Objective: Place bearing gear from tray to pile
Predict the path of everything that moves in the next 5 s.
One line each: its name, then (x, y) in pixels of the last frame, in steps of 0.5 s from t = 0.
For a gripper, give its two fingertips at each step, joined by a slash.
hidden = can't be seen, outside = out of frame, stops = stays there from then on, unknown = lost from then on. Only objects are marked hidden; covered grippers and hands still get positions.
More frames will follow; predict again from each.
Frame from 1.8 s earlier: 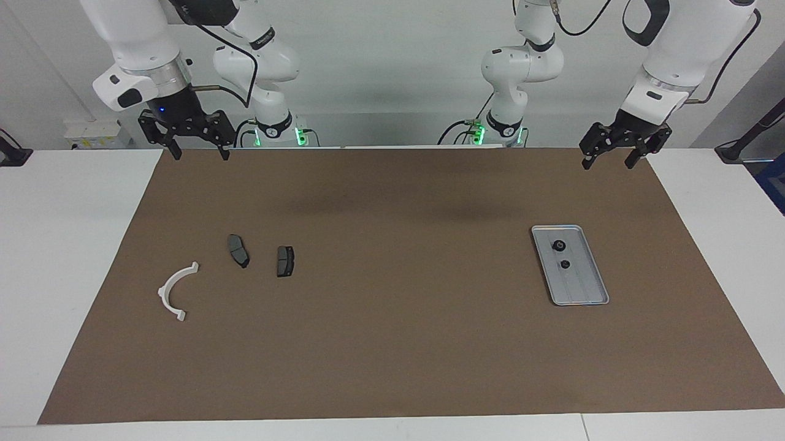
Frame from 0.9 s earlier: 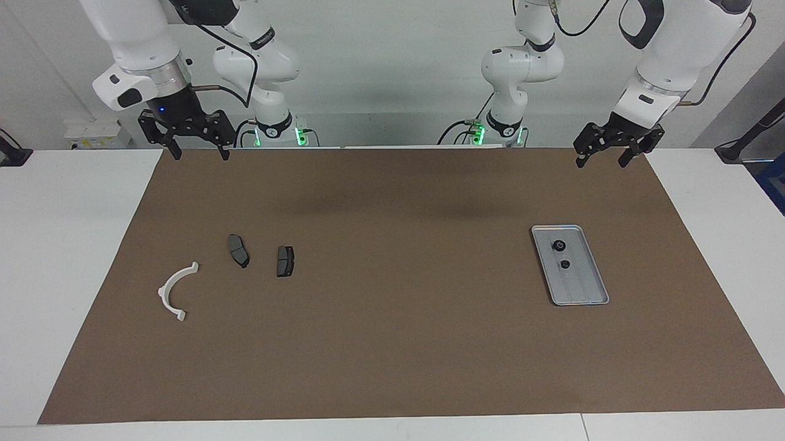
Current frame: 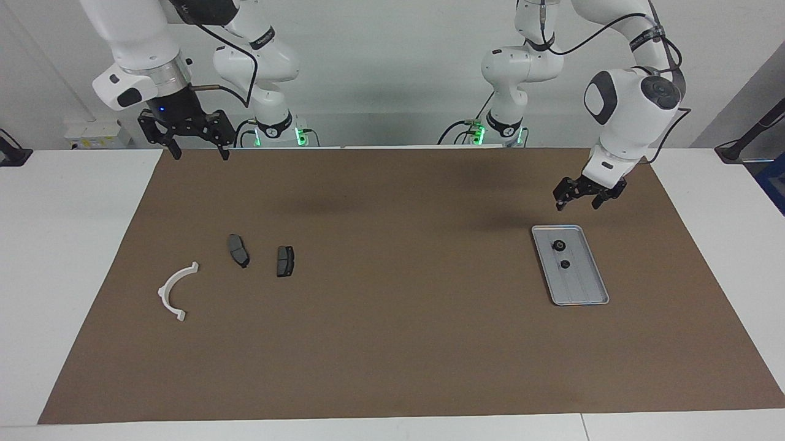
larger black bearing gear: (558, 245) (558, 245) (558, 245) (558, 245) (558, 245) (558, 245) (558, 245) (558, 245) (561, 246) (517, 244) (467, 243)
robot's left gripper: (561, 208)/(594, 205) (563, 222)/(595, 220) (556, 233)/(587, 231) (546, 238)/(577, 237) (545, 239)/(576, 239) (544, 239)/(574, 238) (543, 241)/(572, 240) (551, 243)/(566, 243) (555, 246)/(566, 246) (516, 246)/(528, 245) (435, 248)/(447, 246)

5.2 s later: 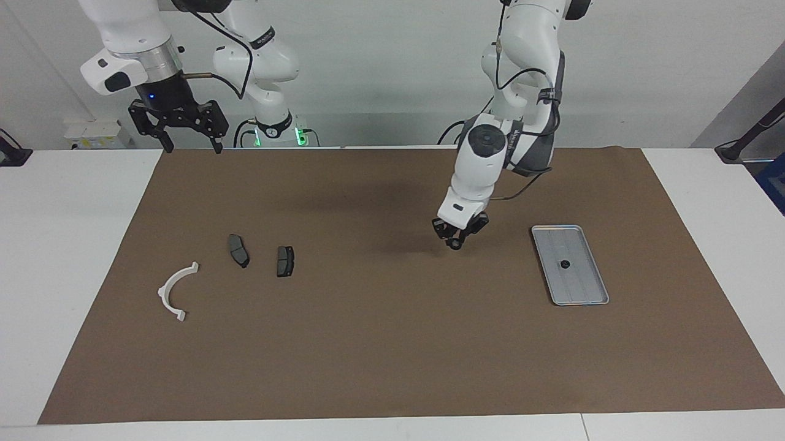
larger black bearing gear: (455, 244) (426, 260) stops
robot's left gripper: (422, 255)/(433, 253) (419, 261)/(431, 259) (411, 257)/(422, 255) (411, 259)/(426, 256) (413, 254)/(445, 248) (497, 228)/(534, 226) (582, 229)/(618, 229) (591, 249)/(625, 248) (563, 256)/(595, 256) (546, 255)/(577, 254) (546, 254)/(576, 253)
robot's right gripper: (172, 150)/(218, 150) (174, 150)/(220, 150) (204, 157)/(246, 161) (232, 174)/(271, 179) (262, 197)/(298, 205) (308, 211)/(341, 222) (347, 215)/(376, 229) (372, 220)/(400, 235) (394, 235)/(422, 251) (403, 246)/(431, 263) (406, 248)/(434, 264)

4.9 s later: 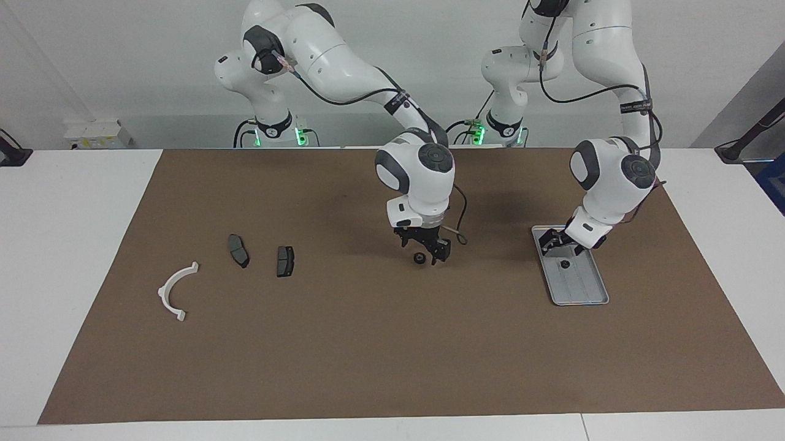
larger black bearing gear: (420, 258) (420, 258) (420, 258) (420, 258) (420, 258) (417, 256) (390, 253) (322, 244) (256, 256) (224, 286) (223, 302)
smaller black bearing gear: (564, 263) (564, 263) (564, 263) (564, 263) (564, 263) (564, 263) (561, 263) (480, 253) (434, 256) (429, 262) (430, 262)
robot's left gripper: (546, 253)/(576, 253) (547, 256)/(577, 255) (552, 258)/(583, 257) (552, 260)/(580, 259) (558, 263)/(574, 262) (562, 264)/(570, 263) (565, 262)/(574, 262) (464, 250)/(472, 248) (426, 261)/(434, 260) stops
robot's right gripper: (406, 247)/(433, 264) (404, 250)/(431, 266) (406, 252)/(429, 266) (410, 254)/(427, 264) (414, 257)/(424, 263) (410, 254)/(420, 260) (386, 252)/(397, 258) (318, 234)/(332, 238) (237, 254)/(253, 255) (218, 285)/(233, 285) (217, 305)/(231, 304)

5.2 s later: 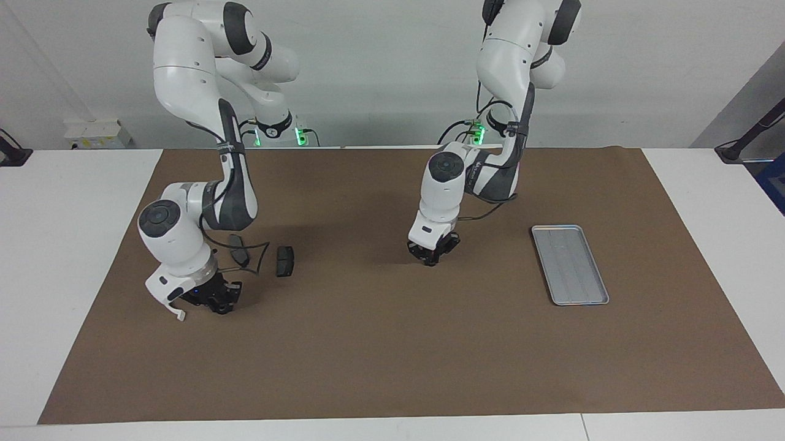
robot's left gripper: (426, 264)/(434, 262) (418, 265)/(443, 259) (455, 277)/(485, 268) (574, 263)/(610, 254) (595, 205)/(632, 198) (586, 180)/(622, 174) (592, 176)/(629, 170) stops
robot's right gripper: (215, 309)/(228, 309) (214, 310)/(227, 309) (201, 300)/(238, 297) (246, 254)/(284, 257) (338, 215)/(372, 227) (385, 215)/(415, 230) (404, 233)/(433, 248) (407, 241)/(435, 256) (415, 249)/(445, 264) (412, 256)/(440, 271) (417, 259)/(438, 271)

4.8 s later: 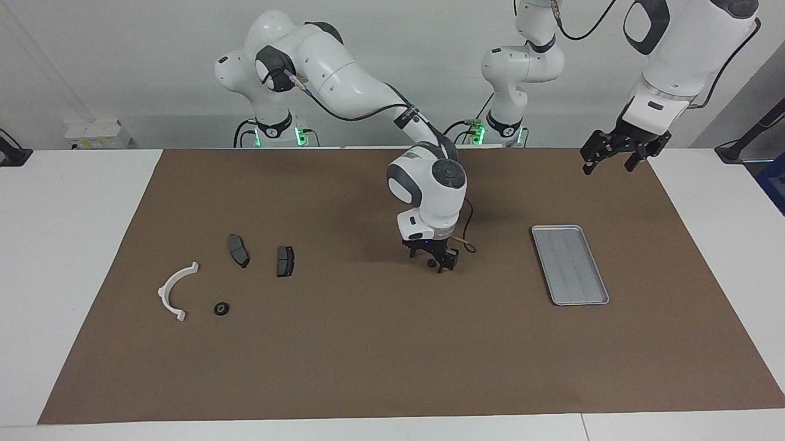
smaller black bearing gear: (430, 262) (430, 262) (430, 262) (430, 262) (412, 262) (307, 263) (255, 294) stops
robot's right gripper: (413, 257)/(439, 271) (419, 261)/(437, 271) (425, 264)/(434, 269) (425, 264)/(432, 268) (391, 259)/(399, 264) (300, 262)/(310, 264) (249, 294)/(259, 293) (247, 297)/(257, 297) (247, 300)/(256, 300) stops

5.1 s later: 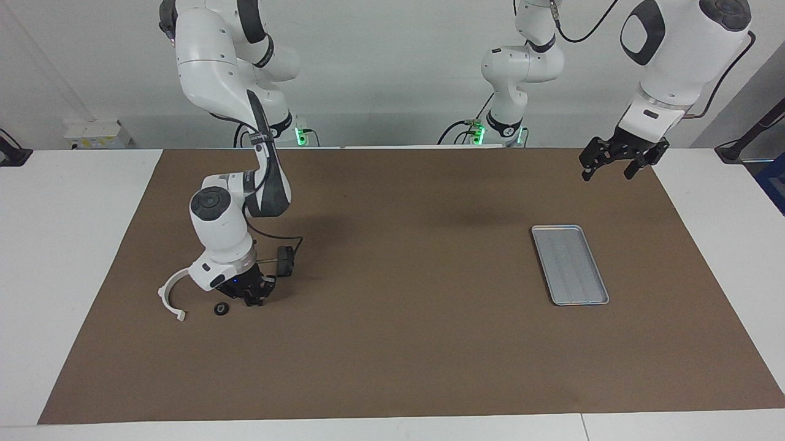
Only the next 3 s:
robot's right gripper: (249, 304)/(259, 304) (234, 294)/(270, 293) (221, 248)/(262, 247) (219, 196)/(262, 194) (210, 150)/(256, 148) (187, 142)/(233, 142) (178, 157)/(223, 157)

